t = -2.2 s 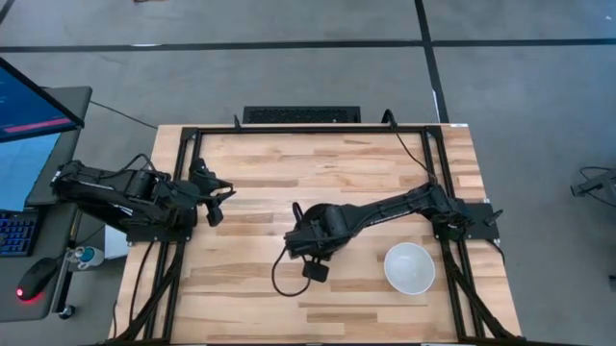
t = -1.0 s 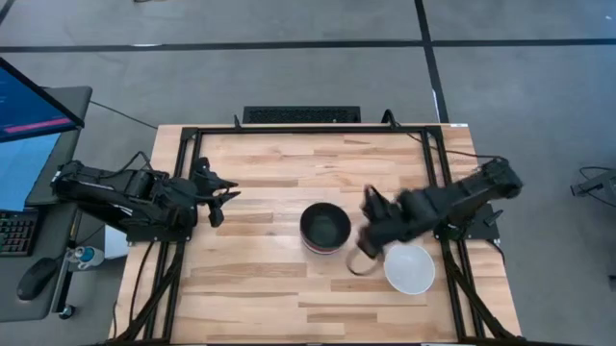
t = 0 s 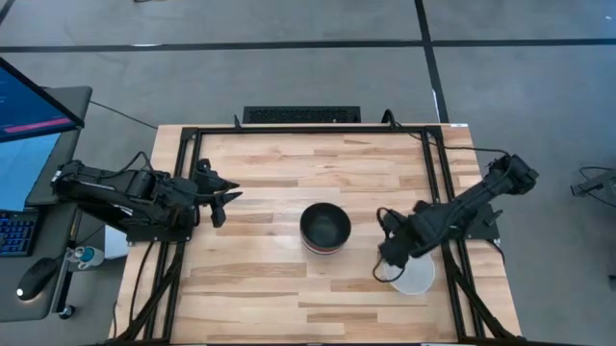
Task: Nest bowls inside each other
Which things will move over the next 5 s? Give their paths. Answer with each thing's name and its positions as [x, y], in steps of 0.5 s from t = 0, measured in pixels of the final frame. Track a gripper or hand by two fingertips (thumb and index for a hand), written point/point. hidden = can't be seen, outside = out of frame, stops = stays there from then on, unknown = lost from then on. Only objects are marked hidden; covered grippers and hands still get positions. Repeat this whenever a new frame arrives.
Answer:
white bowl: [409, 268] [409, 268] [409, 268] [408, 270] [402, 265] [396, 259] [342, 213] [326, 227] [328, 226] stops
robot's left gripper: [240, 186]/[243, 192] [246, 190]/[249, 196] [251, 189]/[253, 195] stops
robot's right gripper: [404, 239]/[409, 231] [412, 252]/[416, 245] [416, 255]/[421, 246] [414, 257]/[419, 248] [419, 255]/[419, 255] [407, 240]/[407, 239] [354, 194]/[355, 193] [334, 205]/[335, 204] [334, 198]/[335, 197] [340, 209]/[341, 205] [343, 200]/[344, 197]

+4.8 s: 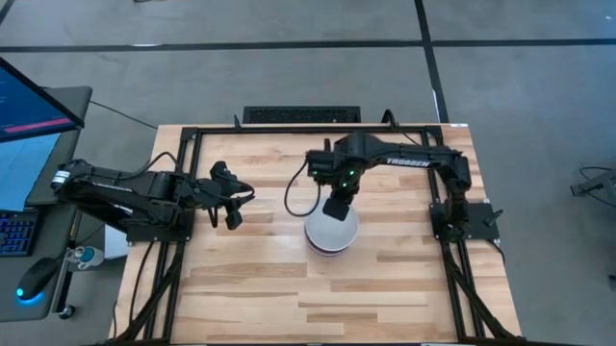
robot's left gripper: [253, 189]/[255, 196] [254, 189]/[257, 195] [254, 188]/[256, 195] [254, 187]/[256, 194] [254, 187]/[256, 194] [254, 188]/[256, 194] [254, 189]/[256, 196] [254, 190]/[256, 196] [253, 190]/[255, 196] [234, 151]/[236, 159] [174, 163]/[172, 173]
robot's right gripper: [341, 204]/[343, 201] [348, 211]/[349, 208] [341, 217]/[344, 208] [340, 209]/[345, 198] [341, 209]/[343, 205] [341, 215]/[341, 213] [338, 212]/[338, 212] [336, 213]/[336, 212] [334, 207]/[335, 206] [363, 146]/[365, 144] [443, 158]/[442, 153]

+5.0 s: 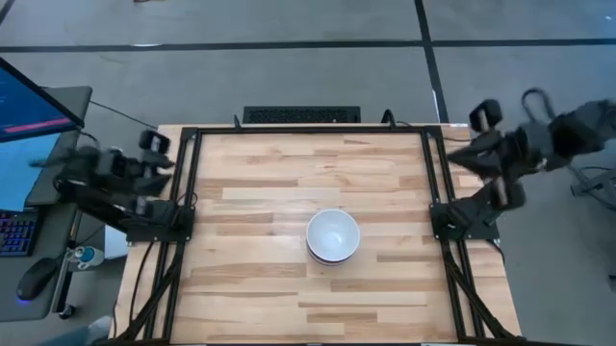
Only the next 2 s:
human hand: outside outside [38, 262]/[50, 279] [38, 265]/[48, 283] [38, 268]/[43, 289]
robot's left gripper: [174, 163]/[172, 173] [182, 172]/[181, 181] [226, 171]/[225, 177] [239, 167]/[241, 171] [238, 172]/[241, 175]
robot's right gripper: [443, 158]/[442, 153] [446, 191]/[446, 187] [420, 196]/[420, 192] [390, 186]/[391, 183] [383, 194]/[384, 192]

